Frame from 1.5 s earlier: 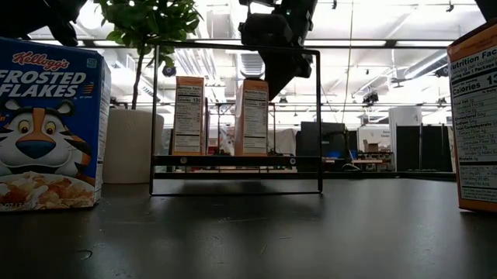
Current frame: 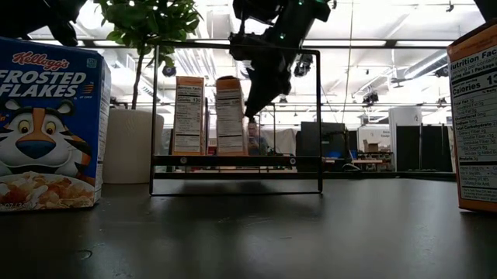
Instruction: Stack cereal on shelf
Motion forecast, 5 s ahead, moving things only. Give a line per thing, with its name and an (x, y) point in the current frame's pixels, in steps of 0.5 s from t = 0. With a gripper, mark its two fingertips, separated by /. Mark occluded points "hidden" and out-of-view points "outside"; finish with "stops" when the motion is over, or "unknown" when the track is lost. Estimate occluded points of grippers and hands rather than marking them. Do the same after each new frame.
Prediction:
right gripper: (246, 116)/(251, 116) (247, 112)/(251, 112) (247, 108)/(252, 107) (250, 101)/(254, 100) (253, 92)/(258, 92) (257, 82)/(261, 83) (318, 47)/(323, 48) (394, 5)/(399, 5) outside outside (465, 51)/(495, 43)

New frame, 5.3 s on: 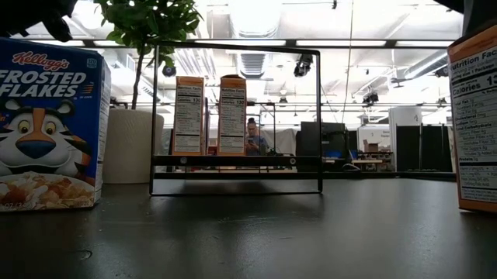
orange cereal box: (483, 119) (481, 119) (472, 93) (386, 29) (347, 55) (308, 80) (280, 90) (267, 108) (263, 123) stops
right gripper: (466, 50)/(495, 43) (470, 48)/(495, 40) (458, 27)/(481, 16) outside outside (287, 71)/(301, 67) (276, 69)/(291, 67) (261, 87)/(277, 84) (254, 96)/(271, 95) (248, 83)/(264, 85) (249, 79)/(271, 78)

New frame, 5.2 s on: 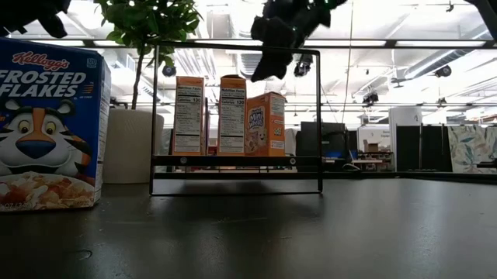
right gripper: (252, 81)/(279, 78) (245, 98)/(272, 103) (248, 102)/(273, 105) (251, 101)/(276, 102) (274, 91)/(302, 92) (275, 102)/(304, 104) (277, 113)/(307, 116) (277, 114)/(302, 111) (262, 112)/(288, 117) (253, 106)/(282, 114) (248, 105)/(274, 109)

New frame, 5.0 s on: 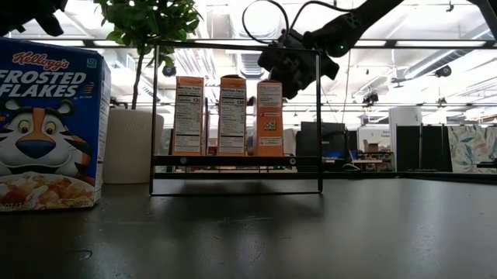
left gripper: (61, 35)/(22, 32) (61, 35)/(22, 32) (61, 35)/(22, 32) (61, 35)/(22, 32) (61, 35)/(22, 32) (61, 35)/(22, 32) (61, 35)/(22, 32) (61, 35)/(22, 32) (61, 35)/(22, 32) (61, 35)/(22, 32) (75, 22)/(26, 29)
right gripper: (248, 105)/(274, 109) (248, 105)/(274, 108) (249, 80)/(277, 88) (251, 78)/(282, 85) (256, 83)/(284, 86) (256, 82)/(285, 84) (245, 75)/(278, 79) (254, 88)/(285, 87) (256, 88)/(287, 87) (258, 68)/(285, 77) (273, 26)/(305, 6)

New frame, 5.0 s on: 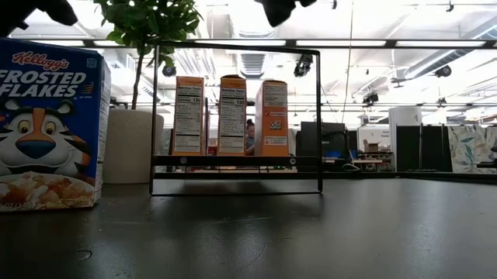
red cereal box: hidden hidden hidden hidden hidden hidden hidden hidden hidden (491, 74) (387, 44)
left gripper: (75, 22)/(26, 29) (86, 26)/(35, 29) (95, 33)/(40, 33) stops
right gripper: (273, 26)/(305, 6) (291, 17)/(300, 13) (348, 33)/(374, 38) outside outside outside outside outside outside outside (381, 24)/(404, 19)

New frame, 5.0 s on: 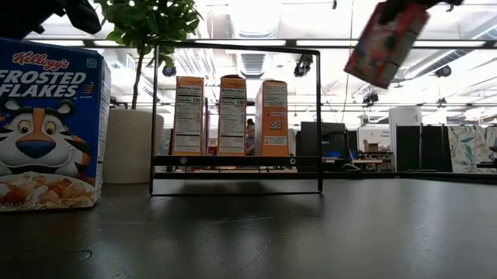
red cereal box: (387, 44) (340, 47) (285, 56) (257, 110) (248, 131) (246, 134) (244, 135) stops
left gripper: (97, 33)/(41, 33) (90, 32)/(41, 31) (83, 31)/(39, 30) stops
right gripper: (381, 24)/(404, 19) (336, 29)/(355, 25) (283, 40)/(300, 36) (256, 92)/(269, 89) (247, 113)/(259, 111) (241, 110)/(254, 110) (235, 102)/(250, 106) (243, 82)/(252, 91) (249, 91)/(264, 95) (244, 109)/(257, 114) (239, 127)/(251, 132)

